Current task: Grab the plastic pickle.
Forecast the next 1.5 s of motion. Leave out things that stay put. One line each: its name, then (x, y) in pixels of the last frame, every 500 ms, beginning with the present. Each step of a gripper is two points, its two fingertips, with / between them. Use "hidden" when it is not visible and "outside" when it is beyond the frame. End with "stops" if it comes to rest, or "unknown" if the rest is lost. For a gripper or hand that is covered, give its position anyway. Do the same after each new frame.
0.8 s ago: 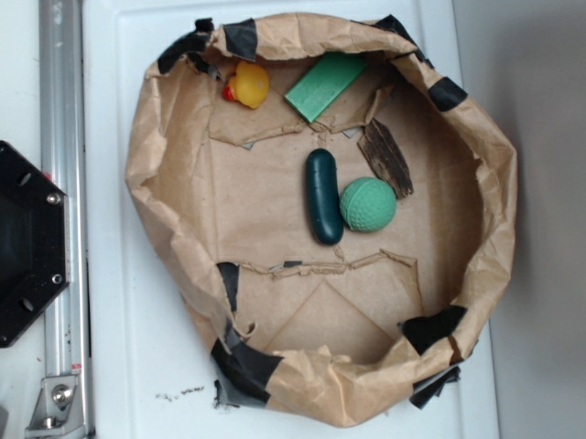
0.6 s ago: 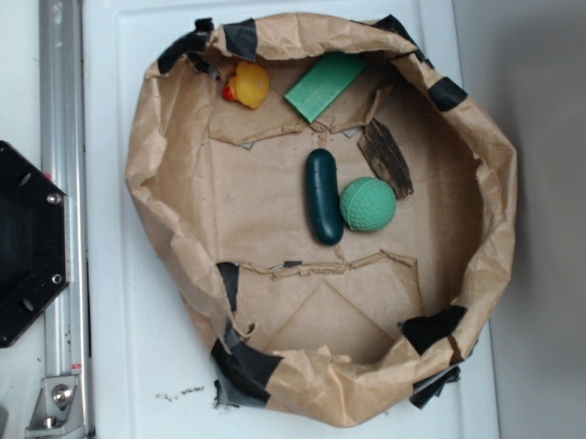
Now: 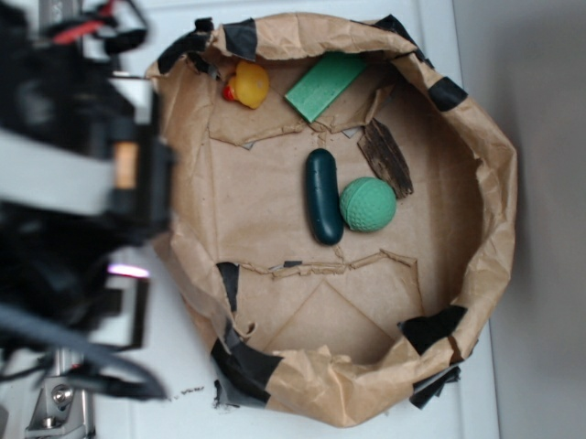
black robot gripper: (145, 102)/(139, 311) (329, 126)/(276, 280) (332, 140)/(292, 260) (336, 154)/(308, 240)

